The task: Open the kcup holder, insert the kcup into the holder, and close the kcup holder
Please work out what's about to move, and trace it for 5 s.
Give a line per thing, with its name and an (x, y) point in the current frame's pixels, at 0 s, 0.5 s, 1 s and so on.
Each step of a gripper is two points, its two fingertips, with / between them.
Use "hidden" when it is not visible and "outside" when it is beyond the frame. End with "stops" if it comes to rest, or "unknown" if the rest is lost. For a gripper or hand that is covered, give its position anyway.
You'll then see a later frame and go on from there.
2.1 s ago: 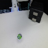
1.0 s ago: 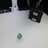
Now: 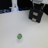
black k-cup holder drawer with silver handle: (36, 13) (36, 13) (36, 13) (36, 13) (36, 13) (36, 13) (36, 13) (36, 13) (36, 14) (35, 15) (35, 16)
robot gripper with teal finger pads: (34, 9)/(40, 11) (34, 12)/(40, 14) (34, 12)/(40, 15) (33, 13)/(39, 15) (33, 13)/(39, 16) (33, 14)/(38, 16) (33, 14)/(38, 15) (33, 14)/(38, 16) (32, 16)/(37, 18) (32, 18)/(37, 20) (31, 20)/(36, 22)

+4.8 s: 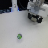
black k-cup holder drawer with silver handle: (35, 16) (35, 17) (35, 18) stops
robot gripper with teal finger pads: (31, 19)/(37, 21) (31, 21)/(36, 23) (30, 22)/(36, 25) (29, 23)/(36, 27) (26, 24)/(33, 30) (22, 26)/(28, 35) (20, 30)/(24, 41) (20, 30)/(23, 42) (19, 30)/(22, 42) (19, 30)/(21, 42) (18, 31)/(21, 43)

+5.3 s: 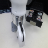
white k-cup with green lid: (20, 38) hidden hidden (20, 38) (20, 38) (20, 37) (25, 30) (29, 22) (34, 15) (38, 10) (40, 9)
robot gripper with teal finger pads: (18, 32)/(20, 43) (18, 33)/(20, 44) (19, 34)/(20, 44) (19, 34)/(20, 44) (19, 35)/(20, 40) (20, 35)/(21, 40) (24, 27)/(26, 31) (27, 19)/(31, 23) (32, 12)/(37, 15) (35, 7)/(40, 9) (37, 6)/(42, 8)

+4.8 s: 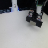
white k-cup with green lid: (39, 9) (40, 8) (39, 9) (38, 11) (38, 11) (38, 10) (38, 9) (37, 9) (37, 9) (37, 11) (36, 13)
robot gripper with teal finger pads: (36, 6)/(42, 8) (38, 6)/(42, 8) (37, 7)/(42, 9) (36, 9)/(41, 10) (36, 9)/(40, 10) (36, 8)/(40, 10) (36, 7)/(40, 8) (35, 7)/(40, 8) (35, 7)/(40, 9) (35, 10)/(39, 11) (34, 11)/(39, 12)

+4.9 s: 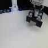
white k-cup with green lid: (36, 13) (36, 12) (36, 12) (36, 12) (36, 13) (36, 13) (37, 11) (37, 11) (36, 11) (35, 12) (35, 12)
robot gripper with teal finger pads: (35, 11)/(39, 13) (34, 10)/(39, 12) (34, 10)/(39, 11) (34, 10)/(38, 11) (34, 11)/(39, 13) (35, 11)/(39, 13) (35, 9)/(40, 11) (35, 9)/(39, 11) (34, 10)/(39, 11) (33, 10)/(38, 12) (33, 11)/(37, 12)

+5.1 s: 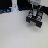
white k-cup with green lid: (35, 12) (35, 12) (35, 13) (35, 15) (35, 16) (35, 16) (35, 16) (35, 16) (35, 16) hidden hidden
robot gripper with teal finger pads: (33, 11)/(37, 12) (33, 10)/(38, 12) (33, 11)/(38, 13) (33, 13)/(38, 15) (33, 15)/(38, 16) (32, 13)/(40, 15) (31, 15)/(40, 17) (30, 17)/(39, 20) (29, 20)/(38, 22) (29, 23)/(38, 24) (29, 26)/(37, 26)

